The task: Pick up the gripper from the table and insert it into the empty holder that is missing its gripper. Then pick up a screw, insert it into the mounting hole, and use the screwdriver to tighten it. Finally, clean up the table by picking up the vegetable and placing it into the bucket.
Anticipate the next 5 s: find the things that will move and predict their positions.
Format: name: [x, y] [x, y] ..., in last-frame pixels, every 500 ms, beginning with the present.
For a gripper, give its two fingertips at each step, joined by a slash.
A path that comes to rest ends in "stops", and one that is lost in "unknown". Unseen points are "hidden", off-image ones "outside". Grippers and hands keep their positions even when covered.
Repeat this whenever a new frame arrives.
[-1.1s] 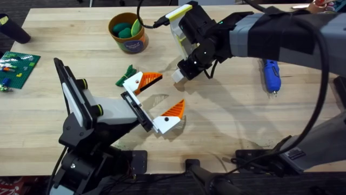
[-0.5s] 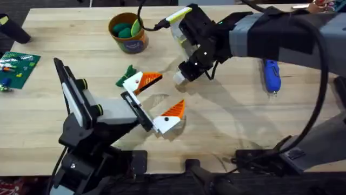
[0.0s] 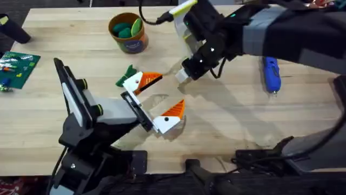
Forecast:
robot's right gripper: [183, 77]/[191, 71] [189, 73]/[198, 67] [193, 72]/[201, 66] [192, 69]/[201, 64] [191, 71]/[199, 66] [195, 70]/[195, 69] [195, 69]/[195, 69] [194, 54]/[194, 54] [191, 47]/[191, 47] [167, 43]/[167, 43] [148, 63]/[148, 63]

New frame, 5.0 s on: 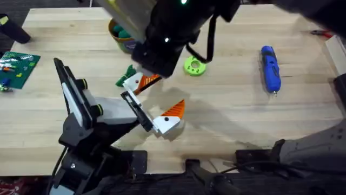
robot's right gripper: [148, 63]/[148, 63] [142, 72]/[142, 72] [137, 73]/[137, 73] [139, 74]/[139, 74] [139, 78]/[139, 78] [140, 78]/[140, 78] [136, 81]/[136, 81] [135, 81]/[135, 81] [141, 82]/[141, 82] [138, 80]/[138, 80] [134, 85]/[143, 67]

